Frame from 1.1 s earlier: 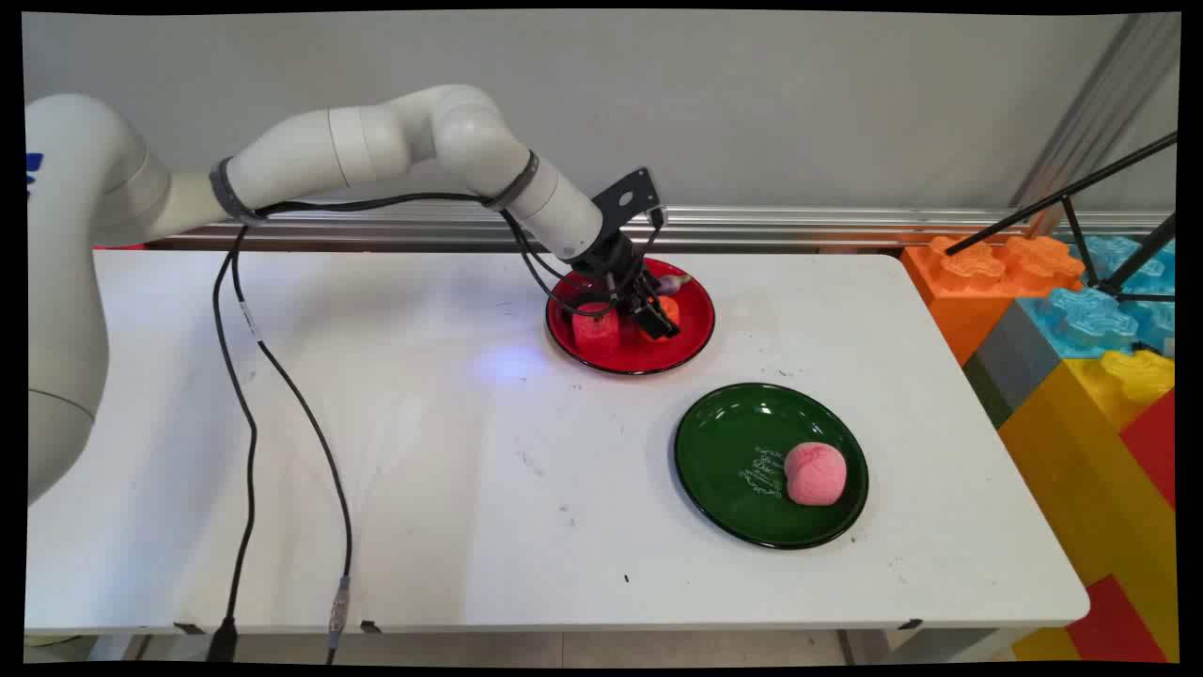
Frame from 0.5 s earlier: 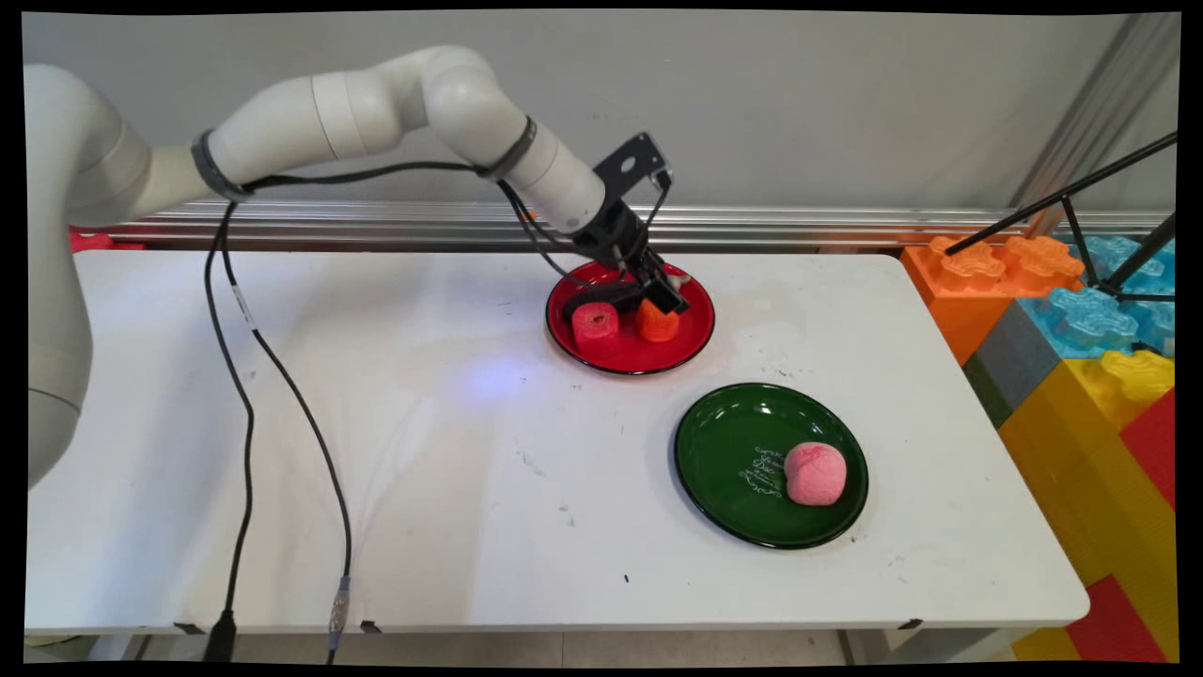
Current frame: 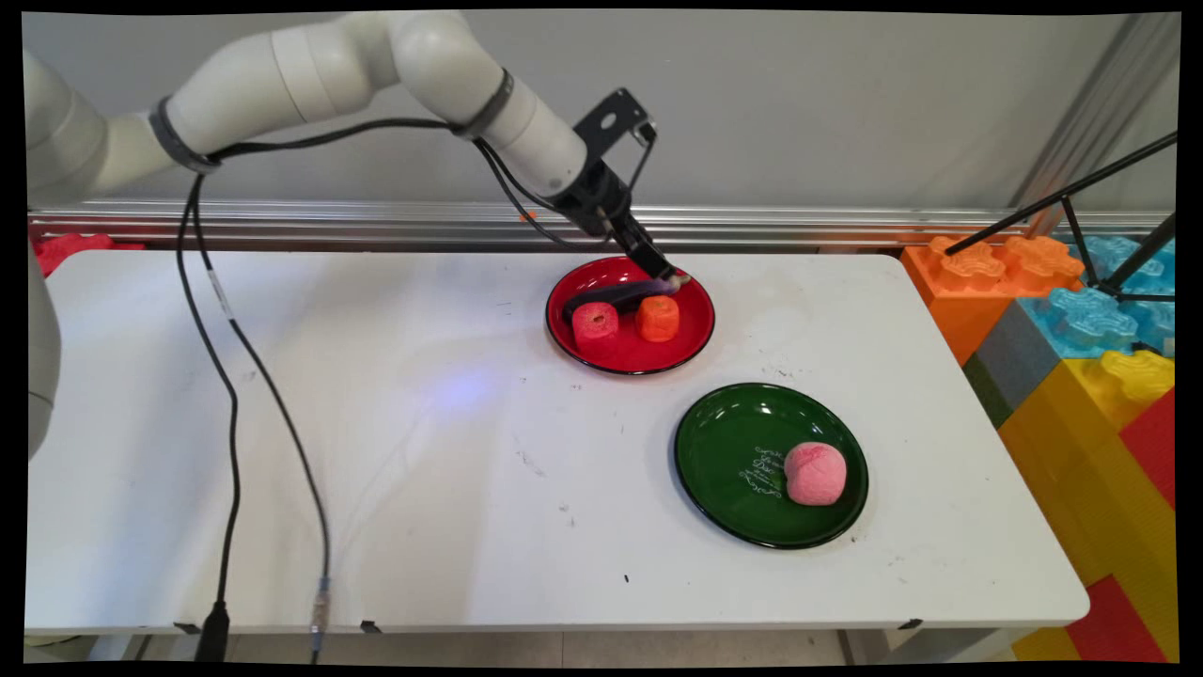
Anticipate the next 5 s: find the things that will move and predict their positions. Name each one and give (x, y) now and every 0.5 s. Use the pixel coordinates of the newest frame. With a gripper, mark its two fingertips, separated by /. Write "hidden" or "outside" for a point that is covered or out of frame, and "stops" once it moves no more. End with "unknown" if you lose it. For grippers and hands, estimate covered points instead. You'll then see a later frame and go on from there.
purple eggplant: (624, 293) (624, 293) (624, 293) (624, 293) (624, 293) (624, 293) (624, 292) (624, 292) (625, 291) (627, 288) (639, 264)
black robot gripper: (665, 276)/(656, 246) (633, 259)/(626, 229) (616, 267)/(611, 238) (604, 281)/(600, 253) (603, 292)/(600, 264) (603, 302)/(601, 274) (606, 305)/(603, 279) (609, 306)/(605, 284) (609, 304)/(606, 285) (612, 299)/(608, 280) (620, 269)/(616, 254)

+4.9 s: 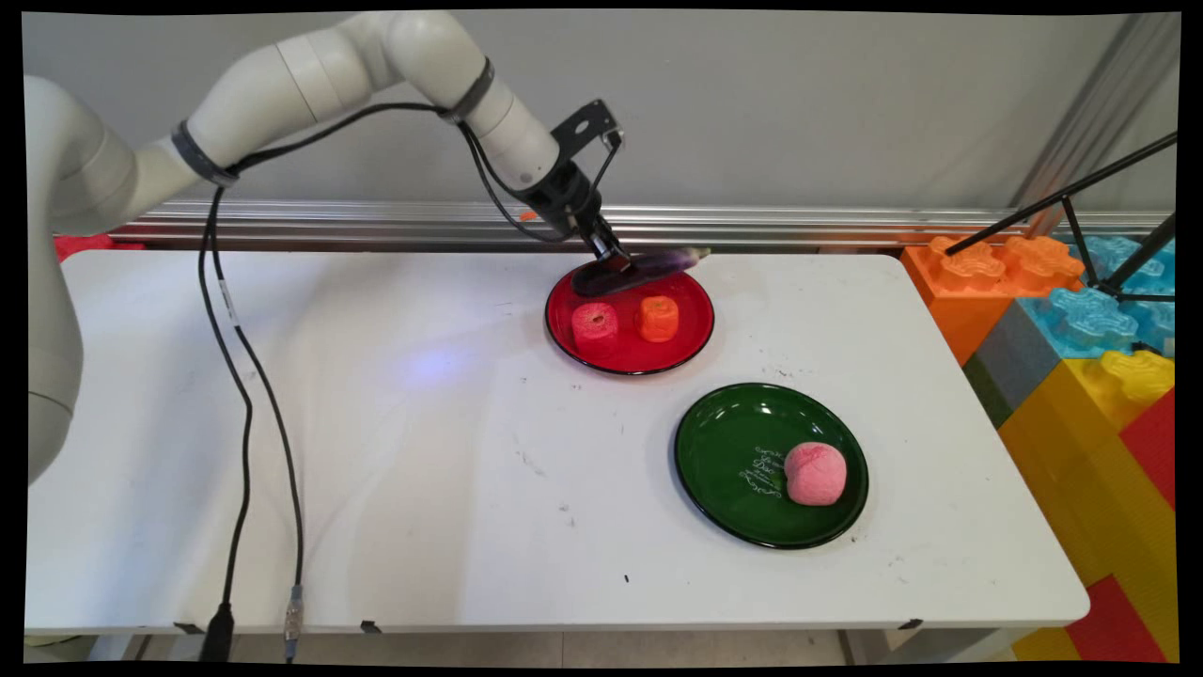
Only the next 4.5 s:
purple eggplant: (637, 269) (643, 249) (638, 266) (628, 300) (614, 333) (591, 362) (568, 391) (545, 412) (534, 423) (538, 427)
black robot gripper: (618, 275)/(615, 259) (623, 253)/(619, 238) (614, 268)/(611, 253) (599, 301)/(597, 285) (582, 333)/(581, 316) (559, 362)/(561, 344) (536, 391)/(540, 372) (510, 411)/(517, 392) (496, 421)/(504, 402) (500, 426)/(509, 406)

